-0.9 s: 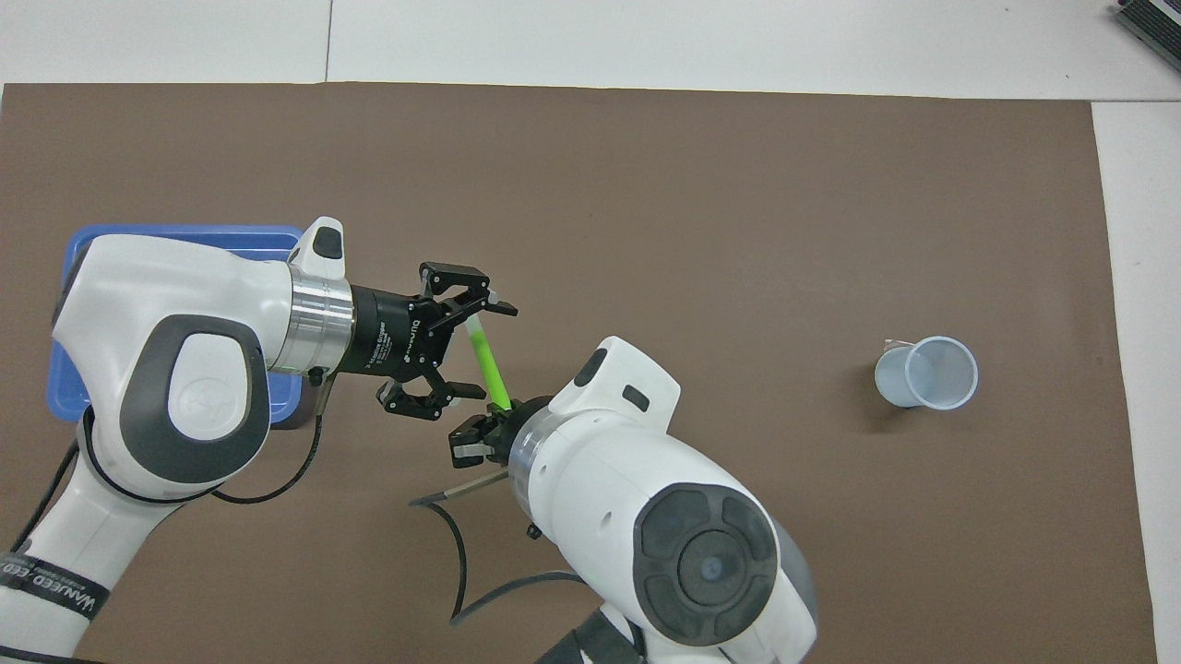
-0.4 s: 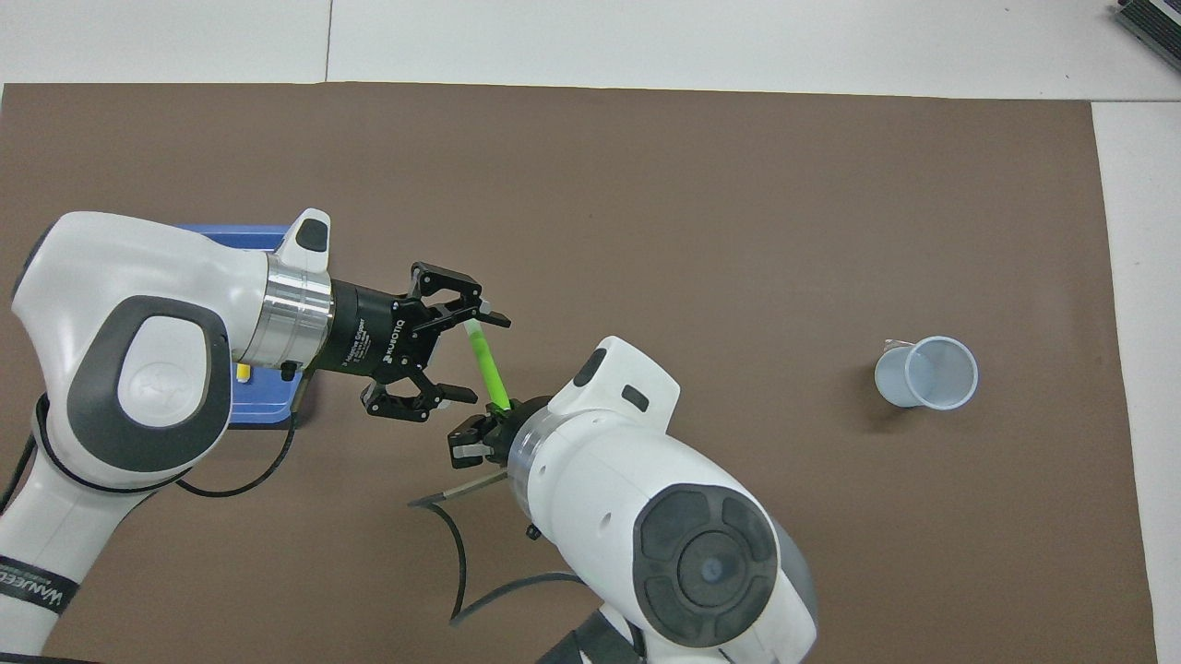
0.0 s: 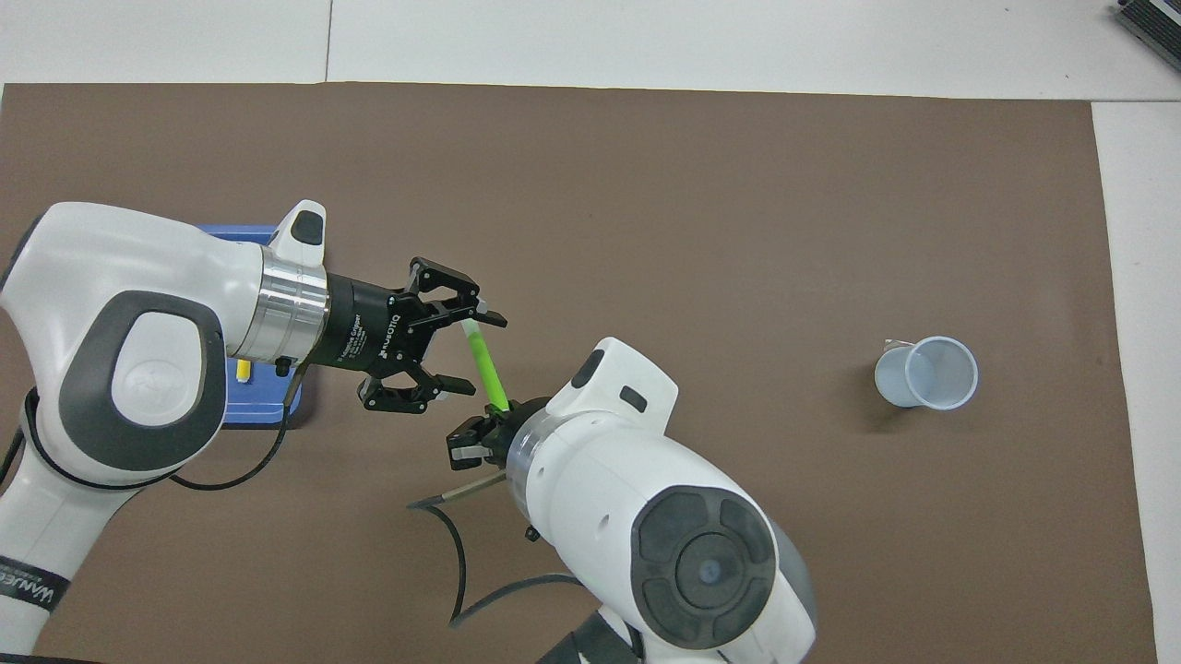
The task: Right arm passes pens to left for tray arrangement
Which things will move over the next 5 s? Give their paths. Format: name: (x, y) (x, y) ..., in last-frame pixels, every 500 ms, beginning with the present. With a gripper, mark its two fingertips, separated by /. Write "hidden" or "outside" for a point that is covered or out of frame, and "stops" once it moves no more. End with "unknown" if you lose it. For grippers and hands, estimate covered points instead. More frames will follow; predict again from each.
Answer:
green pen: (487, 365) (491, 372) (491, 369) (471, 373) (381, 392) (218, 381) (112, 348) (101, 331) (123, 322) (138, 316) (142, 317)
robot's left gripper: (499, 320)/(471, 383) (495, 346)/(485, 366) (493, 348)/(486, 362) (483, 347)/(476, 361) (390, 373)/(377, 380) (225, 364)/(210, 364) (114, 343)/(98, 342) (109, 325)/(95, 324) (132, 316)/(119, 316) (143, 314)/(131, 314) (146, 313)/(131, 312)
robot's right gripper: (510, 410)/(494, 414) (512, 405)/(496, 409) (521, 402)/(490, 410) (585, 372)/(498, 391) (805, 305)/(717, 320) (913, 316)/(823, 330) (989, 325)/(901, 341) (991, 343)/(904, 357) (989, 318)/(903, 332) (990, 318)/(904, 332) (1006, 314)/(917, 327)

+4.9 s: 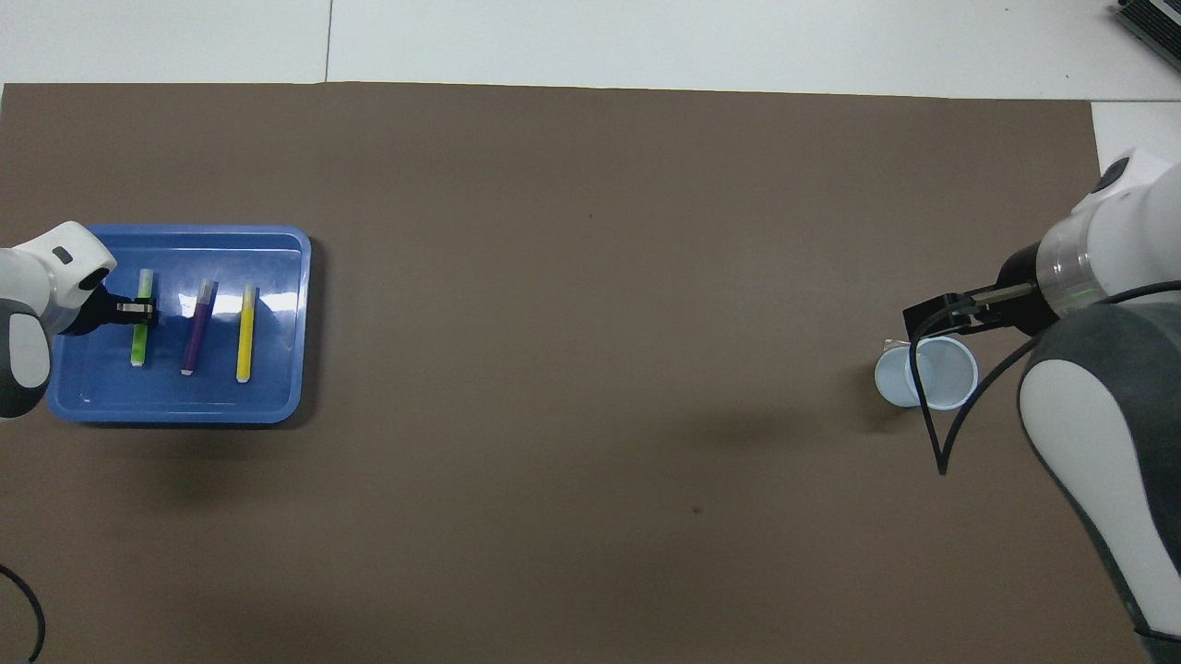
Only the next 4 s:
robot's left gripper: (148, 314)/(135, 314) (157, 320)/(102, 318) (144, 320)/(76, 317) (120, 309)/(43, 304) (105, 292)/(14, 296) (92, 312)/outside (75, 332)/outside (105, 352)/(2, 357) (97, 349)/outside
robot's right gripper: (1002, 315)/(914, 329) (1052, 308)/(955, 321) (1068, 301)/(971, 310) (1105, 302)/(1007, 306) (1113, 301)/(1014, 303) stops

